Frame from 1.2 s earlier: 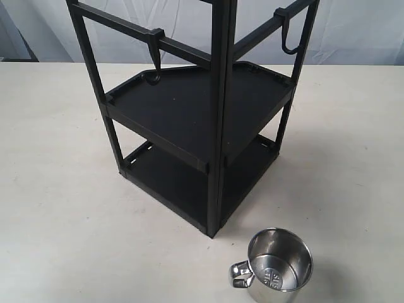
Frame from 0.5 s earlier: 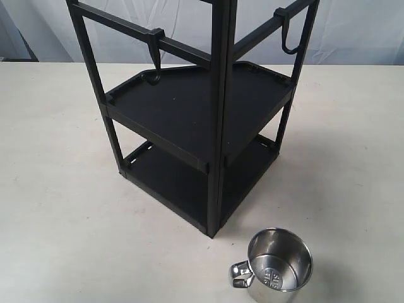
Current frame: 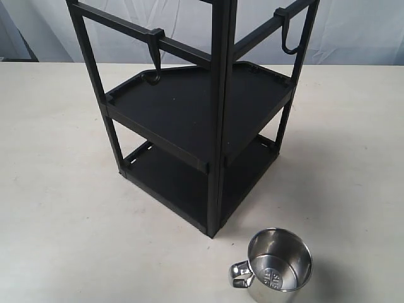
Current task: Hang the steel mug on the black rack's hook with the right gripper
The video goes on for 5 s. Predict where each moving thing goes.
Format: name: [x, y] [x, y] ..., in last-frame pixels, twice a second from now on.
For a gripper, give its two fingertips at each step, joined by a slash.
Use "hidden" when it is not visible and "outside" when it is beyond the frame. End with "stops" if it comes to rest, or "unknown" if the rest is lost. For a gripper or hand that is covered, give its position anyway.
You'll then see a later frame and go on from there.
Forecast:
steel mug: [277, 266] [277, 266] [277, 266] [248, 246] [159, 208] [123, 173] [140, 141] [150, 132] stops
robot's right gripper: outside [309, 221]/[333, 210] [293, 241]/[314, 226] [275, 232]/[277, 231] [205, 224]/[207, 225] [172, 165]/[173, 167] [171, 147]/[172, 150] [182, 163]/[184, 165] [186, 162]/[191, 167] [179, 145]/[210, 172] [216, 124]/[216, 125]

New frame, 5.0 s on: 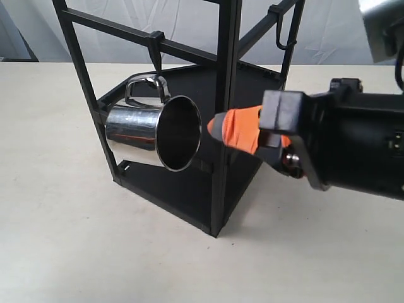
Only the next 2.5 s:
robot's right gripper: [216, 124]/[216, 125] [281, 99]/[281, 99] outside outside stops

